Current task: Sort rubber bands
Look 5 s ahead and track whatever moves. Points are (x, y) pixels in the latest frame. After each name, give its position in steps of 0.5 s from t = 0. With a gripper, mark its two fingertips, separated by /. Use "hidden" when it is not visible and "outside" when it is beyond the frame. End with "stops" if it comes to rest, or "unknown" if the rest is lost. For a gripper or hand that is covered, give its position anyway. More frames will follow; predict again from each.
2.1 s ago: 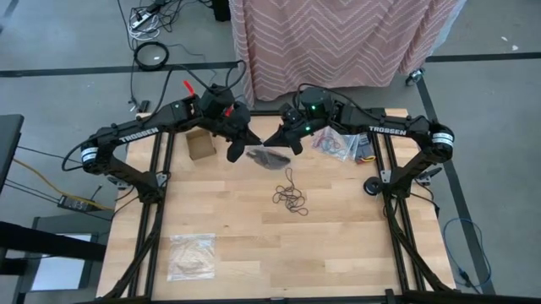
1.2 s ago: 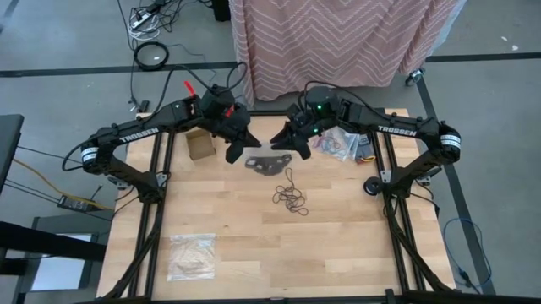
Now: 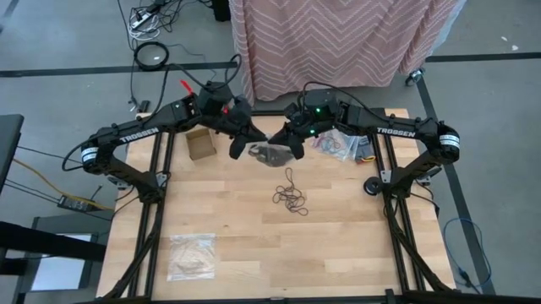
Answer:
zip bag of black rubber bands: (270, 154) (271, 154) (271, 156) (271, 160) (275, 170) (278, 175) (273, 170) (272, 164) (273, 158) (258, 176) (265, 169)
robot's left gripper: (267, 139)/(267, 140) (268, 139)/(268, 140) (269, 136)/(268, 142) (268, 136)/(268, 141) (263, 143)/(261, 150) (270, 132)/(266, 137) (270, 144)/(265, 148) (268, 149)/(263, 152) (268, 155)/(263, 158) (268, 140)/(265, 143) (256, 156)/(256, 160)
robot's right gripper: (269, 142)/(269, 142) (268, 144)/(268, 144) (268, 145)/(268, 145) (268, 148)/(268, 148) (274, 160)/(274, 160) (276, 160)/(276, 160) (271, 157)/(271, 157) (270, 151)/(270, 151) (271, 146)/(271, 146) (273, 150)/(273, 150) (275, 152)/(275, 152)

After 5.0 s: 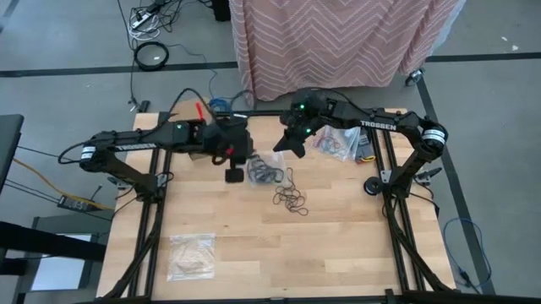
robot's left gripper: (256, 152)/(256, 157) (259, 169)/(259, 173) (258, 156)/(258, 160) (255, 158)/(255, 162) (254, 159)/(254, 162) (249, 174)/(250, 176) (259, 179)/(259, 180) stops
robot's right gripper: (274, 151)/(274, 151) (287, 153)/(287, 153) (286, 157)/(290, 158) (275, 163)/(277, 163) (276, 162)/(278, 163) (277, 161)/(283, 162) (274, 162)/(279, 163) (272, 165)/(272, 165) (268, 166)/(270, 165) (268, 169)/(271, 168) (272, 170)/(272, 170)

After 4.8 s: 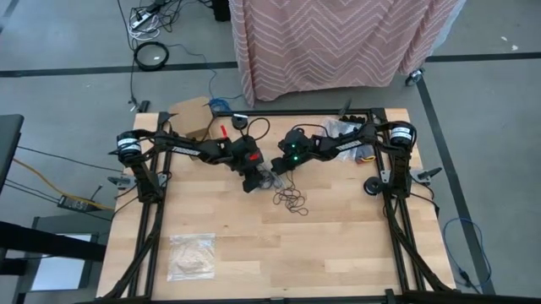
zip bag of black rubber bands: (265, 175) (269, 164) (272, 156) (271, 156) (272, 152) (270, 154) (270, 160) (267, 151) (269, 151) (273, 162) (265, 154)
robot's left gripper: (262, 177)/(263, 179) (263, 161)/(263, 162) (261, 139)/(261, 144) (255, 135)/(255, 143) (259, 136)/(258, 145) (259, 141)/(259, 142) (261, 144)/(261, 144) (261, 146)/(261, 146) (267, 148)/(267, 148) (267, 147)/(267, 147) (261, 136)/(261, 136)
robot's right gripper: (272, 170)/(272, 170) (280, 168)/(280, 168) (277, 148)/(277, 148) (277, 149)/(277, 149) (275, 149)/(275, 149) (274, 149)/(274, 149) (266, 145)/(267, 143) (268, 150)/(267, 143) (266, 147)/(267, 140) (268, 147)/(268, 146) (270, 148)/(270, 148)

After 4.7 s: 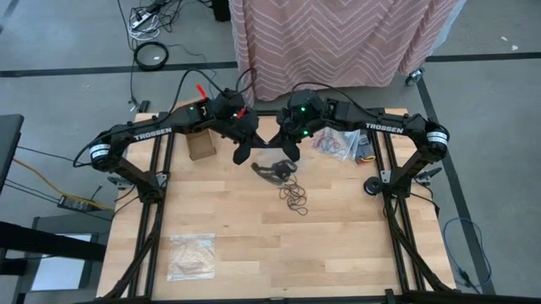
zip bag of black rubber bands: (274, 166) (259, 146) (253, 131) (286, 133) (318, 135) (330, 139) stops
empty clear zip bag: (191, 257) (191, 257) (191, 257) (191, 257) (191, 257) (191, 257) (191, 257) (191, 257) (213, 243) (236, 230) (258, 217)
robot's left gripper: (267, 145)/(267, 145) (256, 123)/(256, 123) (248, 116)/(249, 120) (244, 118)/(245, 126) (246, 117)/(246, 124) (244, 136)/(244, 142) (219, 178)/(220, 181) (203, 225)/(204, 228) (208, 244)/(209, 247) (233, 230)/(233, 230) (268, 177)/(268, 177)
robot's right gripper: (269, 148)/(269, 147) (271, 149)/(271, 149) (272, 139)/(272, 138) (302, 144)/(302, 144) (332, 144)/(332, 144) (345, 154)/(350, 153) (305, 158)/(308, 154) (304, 204)/(304, 199) (304, 210)/(304, 205) (304, 212)/(304, 208) (294, 185)/(294, 181)

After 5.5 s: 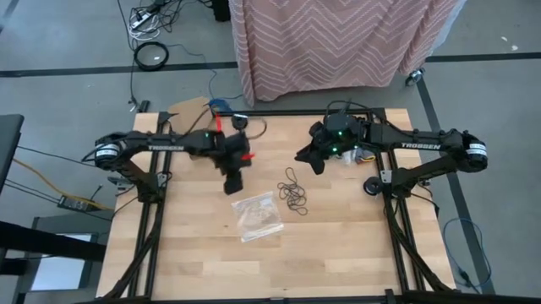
empty clear zip bag: (258, 216) (258, 216) (259, 215) (264, 211) (269, 206) (273, 183) (277, 159) (279, 144) (279, 140) (281, 132) (283, 125)
robot's left gripper: (242, 180)/(243, 182) (238, 204)/(239, 207) (239, 201)/(241, 209) (240, 203)/(241, 204) (252, 191)/(252, 191) (260, 169)/(260, 169) (269, 154)/(269, 154) (274, 145)/(274, 145) (273, 138)/(273, 140) (267, 122)/(268, 129) (274, 116)/(274, 122)
robot's right gripper: (296, 159)/(297, 155) (295, 150)/(297, 146) (297, 154)/(299, 149) (299, 156)/(301, 152) (299, 159)/(300, 155) (301, 158)/(301, 152) (284, 152)/(283, 146) (282, 150)/(281, 149) (282, 146)/(282, 146) (285, 131)/(285, 131) (289, 120)/(289, 120)

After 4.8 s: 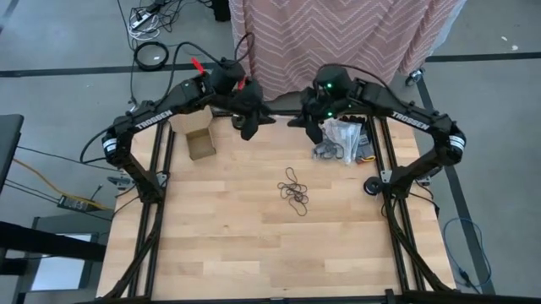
empty clear zip bag: (283, 127) (284, 123) (284, 120) (284, 125) (286, 133) (288, 141) (288, 147) (284, 155) (279, 154) (275, 150) (278, 154)
robot's left gripper: (275, 115)/(275, 121) (273, 113)/(273, 119) (276, 112)/(276, 112) (275, 118)/(275, 118) (285, 125)/(285, 125) (284, 131)/(284, 131) (285, 134)/(284, 134) (284, 136)/(284, 136) (276, 138)/(276, 138) stops
robot's right gripper: (289, 125)/(289, 125) (290, 117)/(290, 117) (290, 117)/(290, 117) (289, 118)/(289, 113) (289, 121)/(289, 116) (289, 120)/(290, 115) (288, 129)/(287, 124) (286, 130)/(285, 125) (283, 134)/(283, 133) (285, 128)/(284, 126) (280, 131)/(277, 124)

